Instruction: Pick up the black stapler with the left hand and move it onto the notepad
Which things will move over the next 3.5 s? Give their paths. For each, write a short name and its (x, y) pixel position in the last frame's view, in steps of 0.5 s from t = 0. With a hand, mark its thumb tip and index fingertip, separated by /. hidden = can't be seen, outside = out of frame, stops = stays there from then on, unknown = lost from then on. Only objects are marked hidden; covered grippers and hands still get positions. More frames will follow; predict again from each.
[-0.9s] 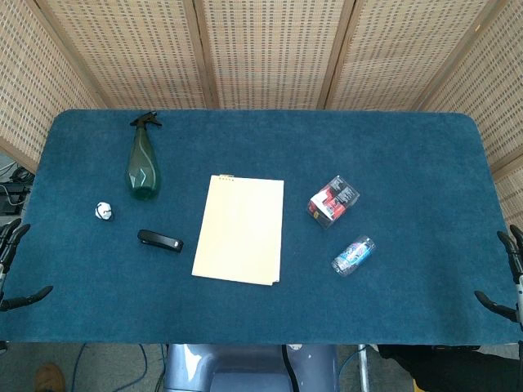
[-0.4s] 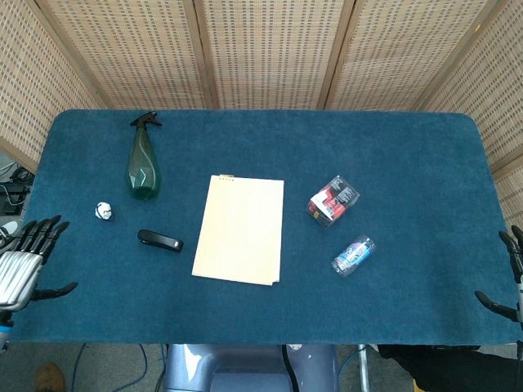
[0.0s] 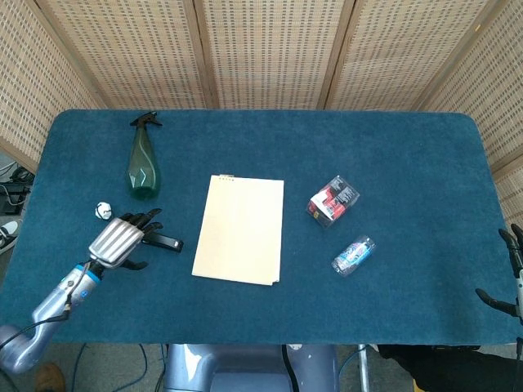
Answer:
black stapler: (160, 241) (160, 241) (160, 241) (172, 226) (195, 220) (221, 233) (226, 235) (226, 235)
left robot hand: (148, 264)/(163, 226) (168, 256)/(181, 228) (165, 250)/(175, 229) (177, 236)/(190, 216) (200, 230)/(214, 211) (226, 243)/(243, 228) (235, 243)/(263, 212) (144, 241)/(146, 186)
right robot hand: (476, 290)/(499, 229) (474, 290)/(495, 231) (473, 290)/(494, 230) (475, 287)/(498, 228) (479, 285)/(503, 226) (486, 285)/(511, 228) (485, 286)/(511, 227) (479, 287)/(503, 228)

